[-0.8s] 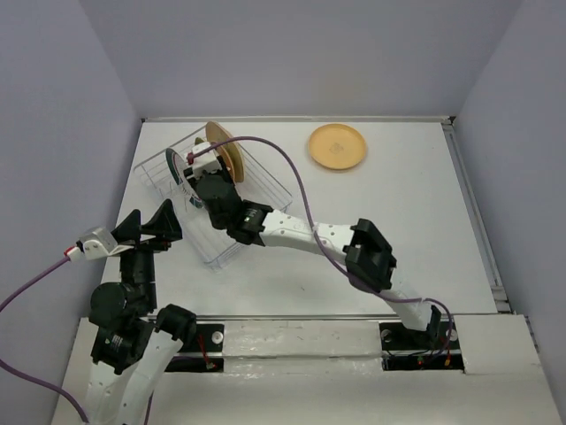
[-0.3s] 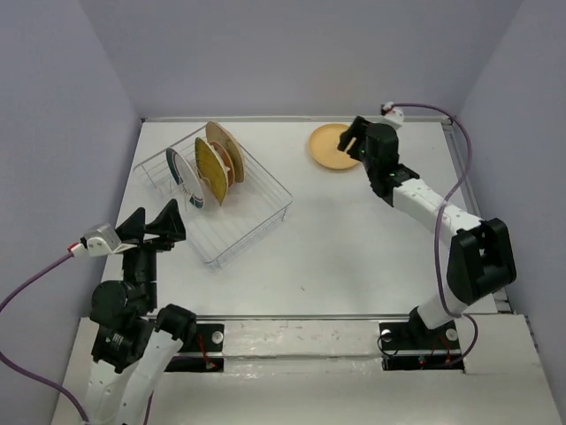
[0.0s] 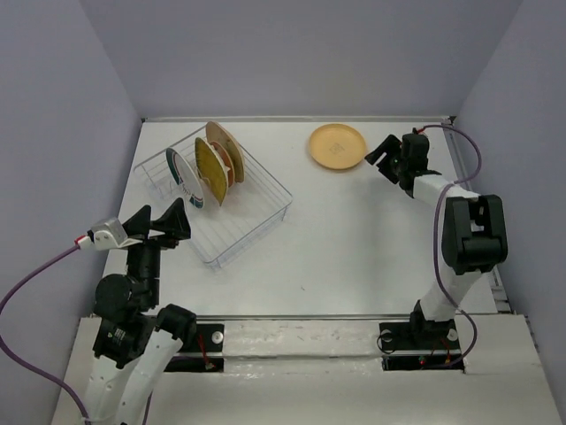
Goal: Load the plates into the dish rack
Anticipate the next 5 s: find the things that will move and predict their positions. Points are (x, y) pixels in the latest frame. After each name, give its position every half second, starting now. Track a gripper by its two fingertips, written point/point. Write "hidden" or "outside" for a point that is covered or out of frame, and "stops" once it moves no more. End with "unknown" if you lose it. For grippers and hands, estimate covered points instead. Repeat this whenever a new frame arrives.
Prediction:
yellow-orange plate: (337, 146) (331, 145) (338, 138) (291, 157) (276, 177) (266, 192) (266, 214) (235, 184) (167, 172) stops
left gripper: (181, 197)/(149, 205) (186, 196)/(153, 203) (201, 191)/(168, 195) (228, 186)/(200, 183) (241, 192)/(226, 188) (233, 192)/(226, 190) (233, 206)/(226, 204) (186, 196)/(150, 196) (157, 205)/(121, 215) (157, 210)/(125, 222) (158, 208)/(126, 220)
right gripper: (365, 158)/(378, 168) (353, 153)/(359, 160) (360, 151)/(364, 156) (324, 164)/(329, 171) (310, 180)/(316, 187) (300, 192)/(305, 198) (284, 219)/(290, 221) (253, 190)/(259, 192) (182, 180)/(188, 181) (166, 186)/(172, 183) (168, 190)/(174, 187)

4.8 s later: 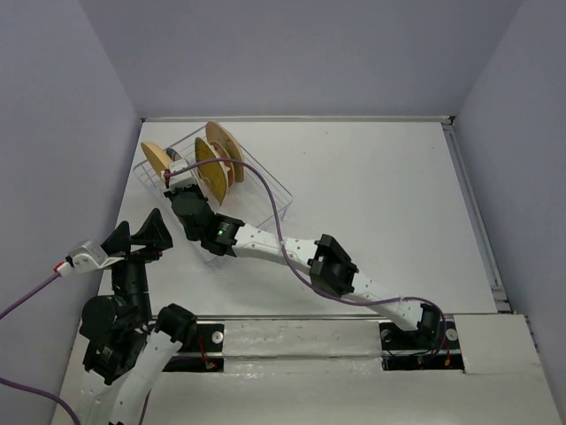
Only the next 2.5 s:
yellow-orange plate: (164, 171) (167, 179) (169, 186) stops
left gripper: (157, 208)/(126, 220) (158, 208)/(126, 220) (158, 207)/(126, 220) (158, 207)/(127, 219) (182, 202)/(149, 210) (200, 200)/(166, 205)
right gripper: (167, 189)/(173, 185) (168, 194)/(175, 191) (172, 201)/(182, 199) (190, 212)/(208, 209) (301, 237)/(317, 241) (356, 224)/(361, 254)

